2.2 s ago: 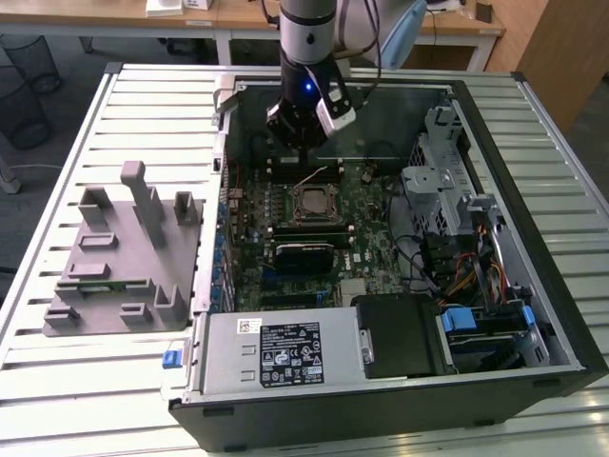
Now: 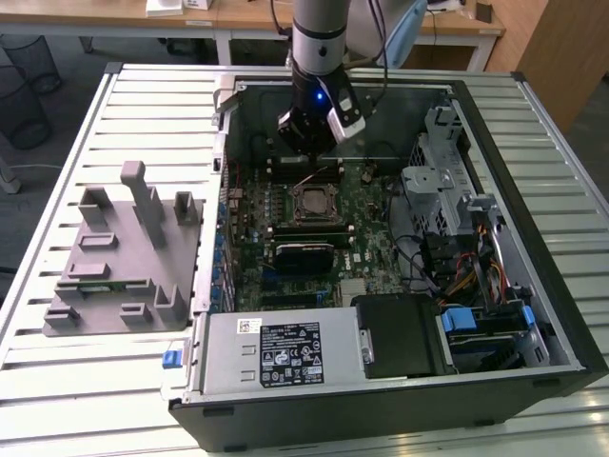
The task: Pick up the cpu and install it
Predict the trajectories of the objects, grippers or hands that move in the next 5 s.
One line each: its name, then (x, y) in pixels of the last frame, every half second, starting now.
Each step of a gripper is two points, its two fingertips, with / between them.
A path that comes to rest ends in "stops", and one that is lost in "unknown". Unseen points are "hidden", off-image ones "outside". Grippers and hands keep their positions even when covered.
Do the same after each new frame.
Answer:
robot gripper: (311, 170)/(315, 170) (313, 172)/(317, 172) (315, 173)/(319, 173) (317, 174)/(321, 174) (318, 178)/(322, 178) (319, 181)/(323, 181) (320, 184)/(323, 184) stops

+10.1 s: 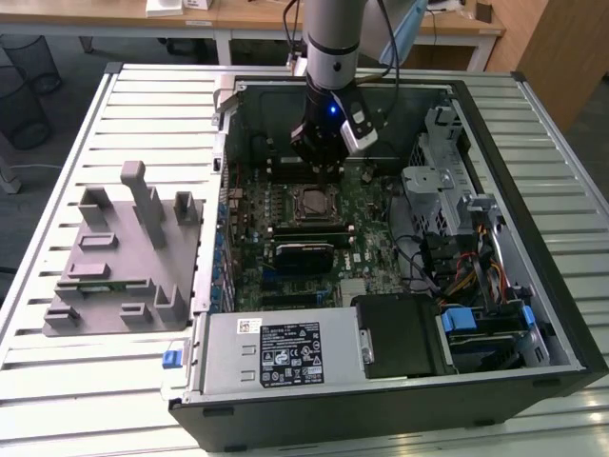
robot gripper: (321, 186)/(324, 186) (321, 187)/(325, 187) (321, 189)/(325, 189) (321, 191)/(325, 191) (322, 192)/(325, 192) (322, 195)/(326, 195) stops

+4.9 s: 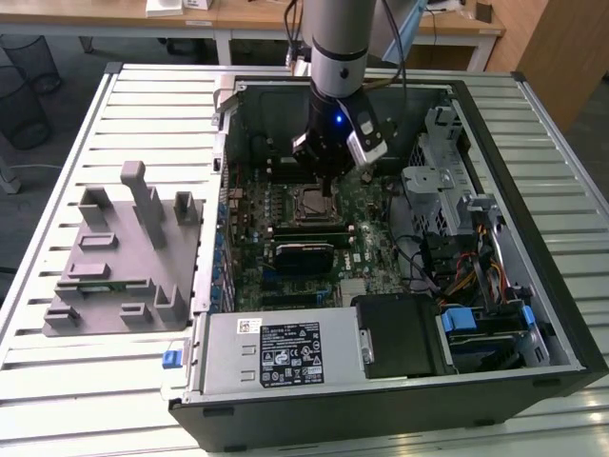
robot gripper: (324, 196)/(328, 196) (324, 198)/(328, 198) (324, 201)/(328, 201) (324, 205)/(328, 205) (322, 208)/(326, 208) (320, 210)/(324, 210) (318, 213)/(322, 213) (316, 216)/(320, 216) (313, 219)/(317, 219) (310, 221)/(314, 221) (308, 223)/(312, 223)

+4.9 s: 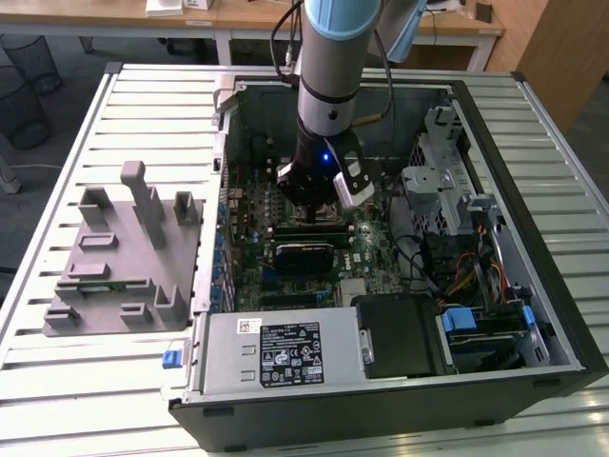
robot gripper: (308, 223)/(312, 223) (307, 223)/(311, 223) (305, 225)/(309, 225) (303, 227)/(306, 227) (301, 227)/(305, 227) (300, 228)/(304, 228) (298, 228)/(301, 228) (295, 228)/(299, 228) stops

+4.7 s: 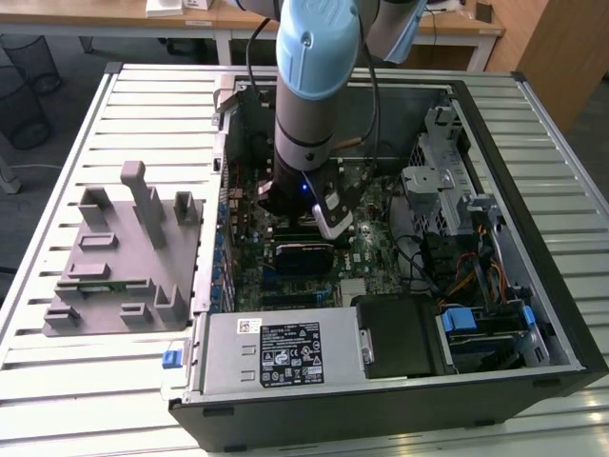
robot gripper: (291, 229)/(295, 229) (291, 229)/(295, 229) (291, 228)/(295, 228) (291, 228)/(295, 228) (291, 228)/(295, 228) (290, 228)/(293, 228) (289, 225)/(293, 225) (289, 221)/(293, 221) (289, 217)/(293, 217) (289, 214)/(293, 214) (289, 211)/(293, 211)

